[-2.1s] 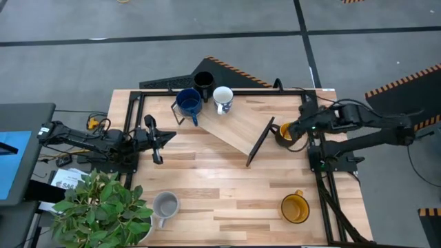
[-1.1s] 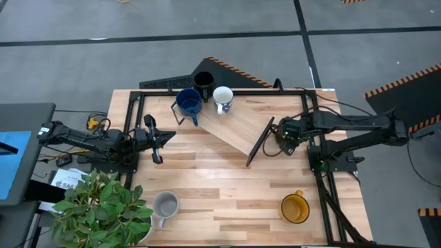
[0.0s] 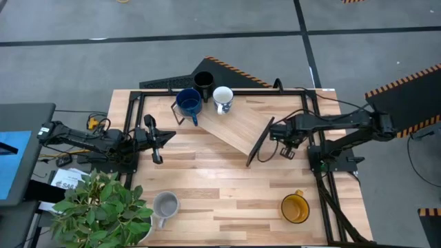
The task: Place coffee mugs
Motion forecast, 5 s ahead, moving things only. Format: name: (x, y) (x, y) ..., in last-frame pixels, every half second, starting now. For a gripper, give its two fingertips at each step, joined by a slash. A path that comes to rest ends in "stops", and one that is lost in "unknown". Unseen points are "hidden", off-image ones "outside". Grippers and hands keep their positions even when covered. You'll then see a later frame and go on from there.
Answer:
robot's right gripper: (291, 142)/(292, 142) (296, 130)/(296, 129) (271, 112)/(272, 111) (253, 124)/(253, 123) (251, 126)/(252, 124) (251, 127)/(251, 124) (249, 125)/(250, 122) (247, 122)/(248, 119) (247, 126)/(248, 123) (246, 125)/(247, 123) (243, 127)/(246, 118)

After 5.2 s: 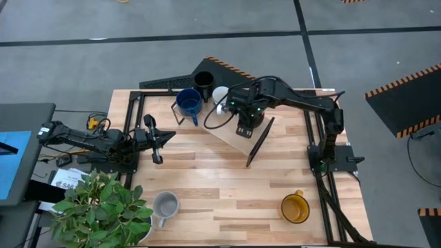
amber glass mug: (294, 207) (294, 207) (294, 207) (294, 207) (294, 207) (294, 207) (294, 206) (282, 201) (253, 191) (231, 164) (223, 133)
robot's right gripper: (243, 127)/(246, 116) (247, 121)/(250, 110) (260, 125)/(264, 112) (277, 132)/(282, 120) (288, 172)/(293, 163) (294, 200)/(299, 190) (293, 204)/(299, 194) (293, 200)/(294, 198) (272, 197)/(272, 196) (234, 144)/(234, 143) (232, 128)/(233, 127)

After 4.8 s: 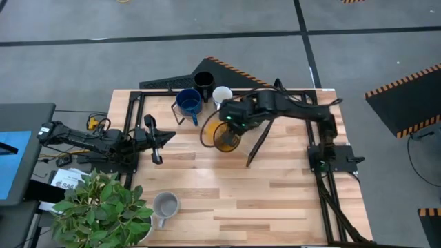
robot's right gripper: (233, 128)/(234, 127) (231, 126)/(232, 125) (230, 123)/(232, 121) (228, 120)/(231, 117) (223, 117)/(228, 110) (235, 121)/(239, 114) (249, 143)/(249, 143) (241, 156)/(241, 156) (233, 146)/(233, 146) (231, 142)/(231, 142) (227, 138)/(227, 138)

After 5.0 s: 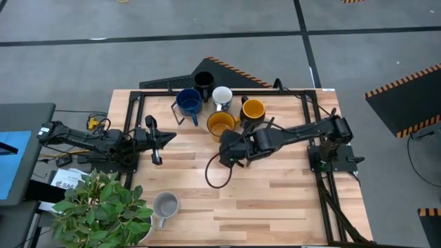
robot's left gripper: (176, 134)/(176, 134) (176, 134)/(176, 134) (176, 134)/(176, 134) (176, 134)/(176, 134) (176, 134)/(176, 134) (176, 134)/(176, 134) (177, 138)/(177, 138) (176, 138)/(176, 138) (176, 135)/(176, 135) (181, 134)/(181, 134) (180, 150)/(180, 156)
robot's right gripper: (227, 138)/(227, 138) (220, 136)/(220, 136) (238, 138)/(239, 138) (232, 135)/(232, 135) (227, 133)/(227, 133) (229, 138)/(229, 138) (257, 144)/(257, 144) (282, 143)/(282, 143) (270, 146)/(270, 146) (265, 131)/(266, 130) (265, 130)/(265, 130)

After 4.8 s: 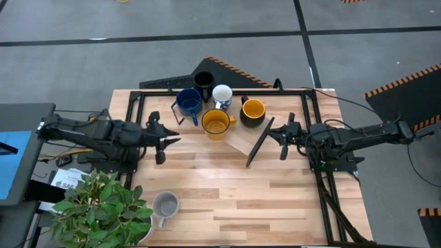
light gray mug: (166, 207) (166, 207) (166, 207) (166, 207) (179, 196) (193, 185) (213, 168) (233, 151) (237, 144) (237, 139) (237, 139)
robot's left gripper: (181, 134)/(182, 137) (179, 179)/(178, 188) (173, 191)/(171, 200) (175, 191)/(172, 199) (178, 187)/(177, 188) (201, 169)/(201, 169) (230, 138)/(230, 139) (242, 138)/(242, 138) (246, 135)/(246, 136) (243, 125)/(243, 125) (243, 125)/(242, 127)

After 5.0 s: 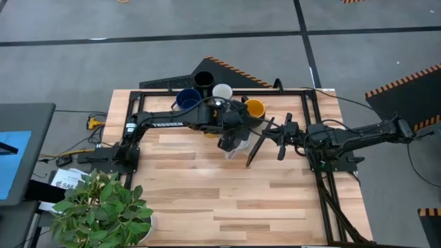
robot's left gripper: (243, 125)/(242, 127) (243, 122)/(241, 127) (245, 118)/(243, 125) (244, 108)/(242, 116) (236, 122)/(235, 131) (208, 123)/(208, 123) (179, 139)/(179, 139) (174, 142)/(174, 142) (173, 142)/(173, 142) (175, 146)/(175, 146) (176, 149)/(176, 149)
robot's right gripper: (262, 130)/(262, 130) (262, 130)/(262, 130) (262, 130)/(262, 130) (262, 130)/(262, 130) (262, 130)/(262, 130) (262, 131)/(262, 130) (262, 131)/(262, 130) (265, 129)/(265, 128) (271, 142)/(271, 142) (272, 147)/(272, 147) (271, 147)/(271, 146)

